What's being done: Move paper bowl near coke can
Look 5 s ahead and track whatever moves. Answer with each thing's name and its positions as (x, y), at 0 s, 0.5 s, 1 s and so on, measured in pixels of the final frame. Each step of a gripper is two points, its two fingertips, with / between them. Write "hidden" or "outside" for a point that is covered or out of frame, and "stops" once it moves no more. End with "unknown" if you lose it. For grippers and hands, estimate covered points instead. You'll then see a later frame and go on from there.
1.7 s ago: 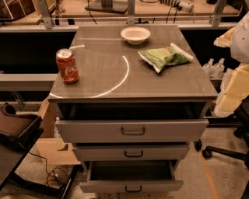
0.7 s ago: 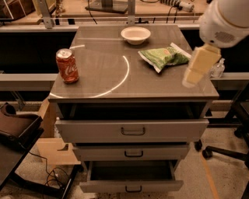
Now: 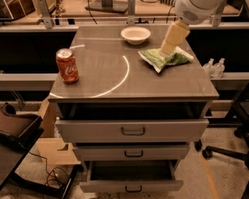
robot gripper: (163, 55)/(177, 9) (149, 44)/(165, 4) (145, 43)/(161, 8) (146, 47)/(162, 16) (147, 51)/(163, 24) (144, 52)/(159, 26) (141, 51)/(155, 26) (136, 51)/(150, 26) (132, 52)/(146, 27) (130, 53)/(144, 29) (129, 55)/(143, 30)

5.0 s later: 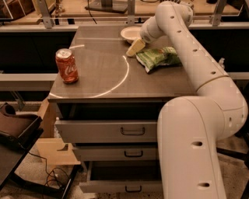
white paper bowl: (135, 35) (137, 32) (142, 32) (142, 32) (144, 33) (148, 33) (153, 26) (158, 20) (165, 13) (164, 8) (162, 4)
robot gripper: (129, 55)/(143, 30) (132, 45)/(139, 33) (133, 42)/(136, 39) (133, 42)/(136, 39) (135, 39)/(137, 36) (138, 33)/(139, 30) (142, 25)/(144, 23) (147, 18)/(149, 15) (154, 10)/(155, 7) outside outside

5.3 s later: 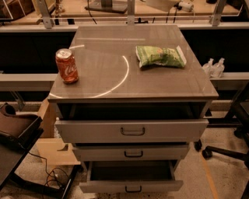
white paper bowl: (161, 1) (155, 5) (149, 8) (140, 16) (124, 29) (109, 40) (102, 49) (97, 57) (93, 66) (89, 72) (88, 74)
robot gripper: outside outside outside (135, 15)/(137, 11) (121, 30)/(123, 26) (109, 44)/(110, 39) (101, 54)/(102, 49) (95, 62)/(97, 58) (90, 71)/(92, 66) (85, 78)/(87, 73) (82, 83)/(84, 77)

